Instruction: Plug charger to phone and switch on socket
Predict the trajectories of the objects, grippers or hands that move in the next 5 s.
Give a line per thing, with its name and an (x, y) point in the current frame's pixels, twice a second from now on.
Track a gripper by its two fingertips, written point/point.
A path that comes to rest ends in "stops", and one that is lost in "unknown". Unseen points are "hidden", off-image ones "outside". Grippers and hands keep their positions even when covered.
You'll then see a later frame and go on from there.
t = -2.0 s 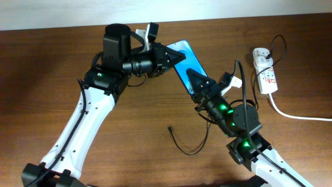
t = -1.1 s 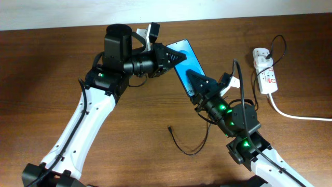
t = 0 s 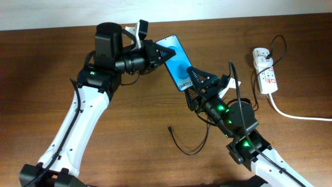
blue-screen Galaxy phone: (176, 63) (165, 65) (158, 70) (156, 76) (154, 81) (153, 86) (151, 85) (128, 77) (119, 76) stops
robot's left gripper: (173, 53)/(173, 53) (160, 56)/(161, 55) (154, 61)/(154, 60) (157, 68)/(157, 67) (149, 74)/(150, 74) (153, 75)/(153, 75) (153, 75)/(153, 75) (129, 68)/(129, 67) (115, 66)/(115, 66) stops
robot's right gripper: (189, 69)/(184, 82) (187, 75)/(187, 90) (191, 93)/(198, 105) (193, 112)/(205, 121) (192, 123)/(207, 129) (189, 132)/(202, 134) (179, 135)/(189, 134) (171, 134)/(180, 132) (170, 130)/(178, 128) (169, 131)/(177, 129) (168, 131)/(175, 129)

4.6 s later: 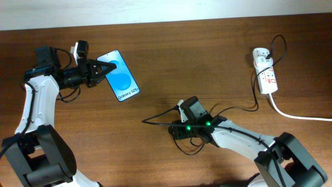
blue-screen Galaxy phone: (118, 76) (118, 76) (118, 76) (118, 76) (118, 76) (118, 76) (133, 78) (141, 80) (147, 83) (151, 85) (153, 85)
black charger cable: (233, 108) (233, 108) (233, 108) (233, 108) (233, 108) (230, 108) (226, 108) (224, 108) stops
robot's left gripper: (115, 66)/(115, 66) (115, 66)/(115, 66) (115, 66)/(115, 66) (115, 66)/(115, 66) (115, 66)/(115, 66) (115, 66)/(115, 66) (133, 68)/(133, 68) (139, 70)/(139, 69) (149, 73)/(149, 73) (152, 74)/(152, 74) (153, 74)/(153, 74)
robot's right gripper: (169, 131)/(177, 129) (168, 130)/(175, 129) (167, 132)/(173, 131) (168, 133)/(173, 132) (170, 135)/(170, 135) (171, 130)/(171, 130) (165, 130)/(165, 130) (161, 125)/(161, 125) (163, 128)/(163, 128) (164, 125)/(164, 125) (164, 124)/(164, 124)

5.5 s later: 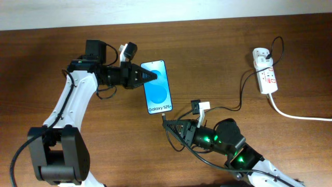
robot's left gripper: (156, 76)/(156, 76) (156, 76)/(156, 76) (156, 76)/(156, 76) (159, 77)/(159, 77) (159, 77)/(159, 77) (161, 78)/(161, 78) (161, 78)/(161, 78) (163, 79)/(163, 78) (163, 78)/(163, 78) (160, 77)/(160, 77) (155, 75)/(155, 75)

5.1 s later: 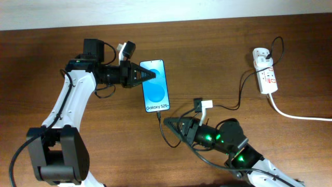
blue-screen Galaxy phone: (155, 86) (153, 87) (150, 89) (150, 94) (151, 98) (150, 98) (149, 100) (148, 101) stops
robot's left gripper: (155, 75)/(155, 75) (154, 76)/(154, 76) (149, 78)/(150, 78) (150, 86)/(151, 86) (151, 90)/(151, 90) (150, 90)/(150, 90) (148, 92)/(149, 92) (146, 95)/(148, 94) (142, 97)/(146, 95) (140, 98)/(145, 95) (137, 98)/(143, 95)
robot's right gripper: (165, 120)/(166, 119) (183, 115)/(186, 116) (190, 124)/(194, 125) (201, 127)/(207, 128) (204, 132)/(211, 133) (205, 132)/(211, 133) (205, 132)/(211, 133) (205, 132)/(212, 133) (205, 132)/(212, 133) (205, 132)/(213, 133) (206, 134)/(214, 135)

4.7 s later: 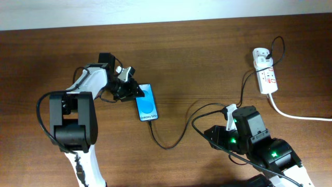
robot's left gripper: (139, 98)/(144, 95) (134, 98)/(140, 96) (121, 72)/(129, 71) (105, 78)/(130, 77) stops
robot's right gripper: (205, 134)/(213, 134) (206, 134)/(214, 135) (207, 134)/(212, 135) (214, 135)/(219, 136) (236, 127)/(238, 128) (258, 111)/(258, 111) (282, 93)/(282, 93) (299, 74)/(299, 74) (297, 72)/(297, 72) (291, 69)/(291, 70) (278, 68)/(278, 68)

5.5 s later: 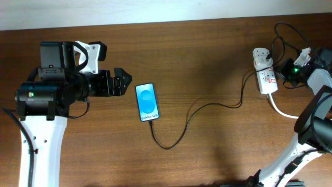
robot's right gripper: (275, 68)/(275, 68) (272, 67)/(272, 67) (270, 66)/(270, 66) (270, 67)/(270, 67) (270, 67)/(270, 67) (270, 67)/(270, 67) (269, 68)/(269, 68) (269, 69)/(269, 69) (301, 78)/(301, 78) (290, 50)/(290, 50) (254, 60)/(264, 62)

